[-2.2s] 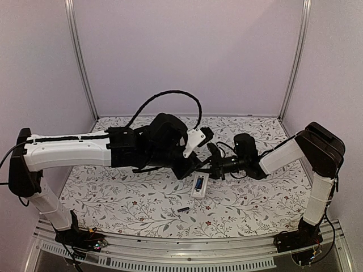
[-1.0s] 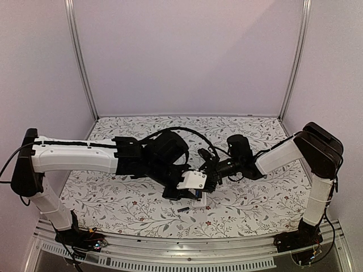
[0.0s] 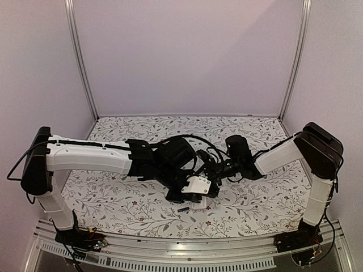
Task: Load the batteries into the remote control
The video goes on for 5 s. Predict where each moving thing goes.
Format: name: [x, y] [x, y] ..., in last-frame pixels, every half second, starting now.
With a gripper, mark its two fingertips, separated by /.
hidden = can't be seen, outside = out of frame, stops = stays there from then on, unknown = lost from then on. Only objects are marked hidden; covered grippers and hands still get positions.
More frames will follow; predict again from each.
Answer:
white remote control: [199, 194] [199, 194] [199, 192] [199, 190] [201, 187] [203, 182] [205, 176] [207, 174] [209, 172] [220, 174] [224, 177]
blue and black battery: hidden hidden hidden hidden hidden [201, 182] [203, 177] [204, 174] [207, 172] [217, 175] [222, 178]
robot's left gripper: [199, 196]/[197, 202] [199, 196]/[198, 199] [199, 194]/[198, 197] [199, 192]/[198, 196] [197, 187]/[195, 194] [182, 158]/[195, 179] [192, 169]/[203, 177] [198, 169]/[204, 174] [194, 164]/[204, 172] [176, 176]/[184, 186] [179, 199]/[184, 208]
robot's right gripper: [190, 181]/[191, 183] [190, 180]/[191, 183] [190, 178]/[191, 180] [191, 175]/[192, 177] [193, 172]/[194, 174] [198, 167]/[199, 169] [199, 160]/[199, 162] [199, 158]/[200, 160] [201, 156]/[202, 158] [215, 160]/[216, 162] [220, 163]/[221, 164]

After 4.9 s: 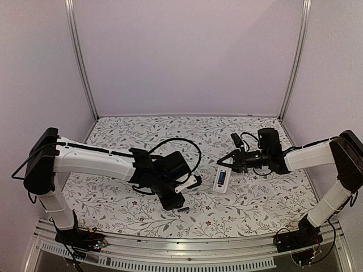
white remote control: [223, 178] [227, 176] [231, 171] [233, 172] [235, 171] [219, 172] [207, 167] [205, 164] [204, 163] [204, 163] [203, 169]
blue and black battery: [221, 178] [225, 178] [228, 174] [230, 174] [232, 173] [217, 173] hidden hidden hidden hidden [200, 169]
blue and black battery: [183, 210] [183, 210] [183, 210] hidden hidden [185, 149] hidden hidden hidden hidden [202, 169]
robot's left gripper: [177, 198]/[181, 207] [181, 200]/[184, 208] [181, 203]/[184, 210] [185, 209]/[186, 212] [179, 196]/[179, 197] [184, 151]/[185, 151] [205, 161]/[206, 162] [206, 158]/[206, 159] [204, 157]/[206, 159] [201, 157]/[206, 161] [192, 147]/[206, 163]
robot's right gripper: [219, 163]/[220, 164] [222, 162]/[223, 163] [226, 156]/[226, 157] [229, 156]/[230, 156] [232, 156]/[233, 156] [216, 157]/[217, 158] [204, 151]/[205, 154] [202, 147]/[202, 150] [202, 146]/[202, 149] [202, 146]/[202, 149] [201, 153]/[202, 155]

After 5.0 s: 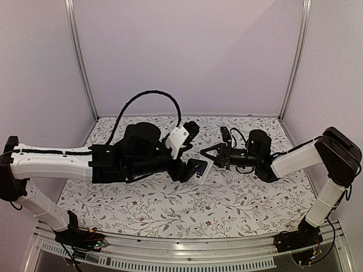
white remote control: [203, 169] [201, 174] [198, 179] [198, 179] [197, 179] [197, 179] [197, 179] [203, 175] [207, 176] [209, 176] [212, 176]
blue and black battery: [200, 169] [198, 174] [196, 178] hidden hidden hidden hidden [200, 176] [204, 176] [206, 176] [210, 177]
blue and black battery: [202, 169] [201, 174] [200, 178] hidden hidden hidden hidden [203, 176] [207, 177] [200, 185] [180, 205]
robot's left gripper: [192, 147]/[206, 163] [196, 173]/[196, 204] [199, 172]/[197, 202] [200, 171]/[198, 201] [200, 173]/[198, 201] [200, 171]/[198, 200] [200, 171]/[198, 201] [190, 162]/[197, 178] [200, 167]/[206, 175] [201, 178]/[205, 183] [201, 180]/[202, 181]
robot's right gripper: [201, 153]/[202, 155] [196, 161]/[198, 163] [194, 165]/[195, 168] [193, 166]/[195, 168] [193, 165]/[195, 167] [193, 165]/[195, 168] [193, 165]/[195, 168] [201, 156]/[203, 158] [204, 161]/[206, 163] stops

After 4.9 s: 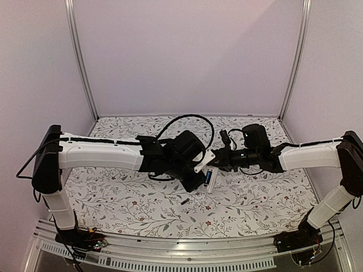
white remote control: [209, 176] [218, 176] [222, 176] [222, 176] [226, 171] [229, 167] stops
blue and black battery: [207, 177] [216, 176] [221, 176] [221, 176] [224, 171] [227, 168] stops
blue and black battery: [185, 202] [168, 214] [157, 225] hidden hidden hidden [171, 199] stops
robot's left gripper: [202, 180]/[203, 182] [168, 187]/[177, 198] [156, 207]/[158, 228] [155, 222]/[154, 229] [164, 207]/[164, 208] [176, 184]/[177, 184] [173, 194]/[174, 194] [163, 184]/[179, 180] [158, 170]/[162, 191] [174, 186]/[168, 199] [172, 193]/[166, 203]
robot's right gripper: [205, 162]/[207, 163] [219, 158]/[222, 160] [219, 161]/[222, 163] [219, 161]/[221, 163] [221, 159]/[223, 161] [227, 152]/[229, 154] stops

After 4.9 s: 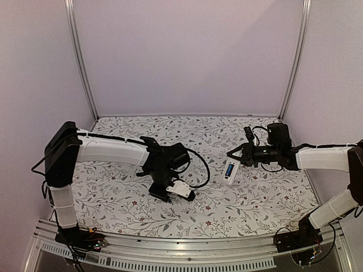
white remote control: [231, 169] [231, 169] [231, 169] [223, 166] [213, 164] [208, 162] [208, 161] [208, 161] [207, 163] [205, 169] [203, 173]
blue and black battery: [229, 170] [229, 170] [229, 170] [221, 168] hidden hidden hidden [204, 161] [204, 163] [202, 170] [201, 173]
blue and black battery: [168, 199] hidden hidden [197, 148] [206, 155] [209, 159] hidden [207, 162] [207, 164] [205, 170] [203, 174]
robot's left gripper: [172, 191]/[166, 202] [171, 197]/[169, 201] [181, 186]/[181, 188] [194, 148]/[195, 149] [207, 159]/[208, 159] [209, 159]/[210, 160] [206, 157]/[210, 159] [199, 150]/[217, 162] [189, 152]/[200, 181] [197, 164]/[195, 194] [202, 164]/[198, 193]
robot's right gripper: [229, 155]/[230, 157] [229, 155]/[231, 157] [229, 155]/[231, 157] [221, 152]/[222, 154] [206, 149]/[207, 151] [205, 146]/[206, 148] [205, 145]/[206, 147] [205, 144]/[206, 147] [205, 148]/[206, 151] [201, 155]/[202, 158] [197, 160]/[199, 163]

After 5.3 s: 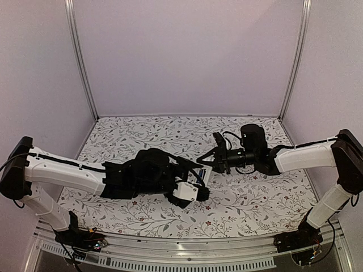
white remote control: [202, 175] [202, 176] [202, 176] [202, 175] [202, 175] [202, 173] [202, 171] [202, 170] [202, 169] [203, 167] [208, 164]
blue and black battery: [200, 175] [200, 176] [200, 176] [200, 176] [200, 175] [200, 174] [200, 172] [199, 171] [199, 170] [201, 168] [205, 166]
blue and black battery: [202, 176] [202, 177] [203, 177] [203, 176] [203, 176] [202, 174] [202, 173] [202, 172] [202, 171] [204, 168] [208, 167]
robot's left gripper: [202, 167]/[197, 195] [203, 171]/[197, 197] [204, 171]/[198, 196] [204, 169]/[198, 194] [204, 170]/[198, 194] [206, 168]/[201, 193] [205, 168]/[202, 193] [205, 165]/[204, 190] [205, 169]/[202, 191] [203, 173]/[199, 195] [197, 172]/[196, 201]
robot's right gripper: [197, 162]/[199, 165] [197, 163]/[199, 166] [197, 162]/[199, 165] [197, 162]/[199, 164] [197, 161]/[199, 164] [197, 158]/[198, 161] [198, 156]/[199, 159] [197, 150]/[197, 154] [198, 151]/[199, 155] [201, 150]/[201, 154] [205, 149]/[206, 151]

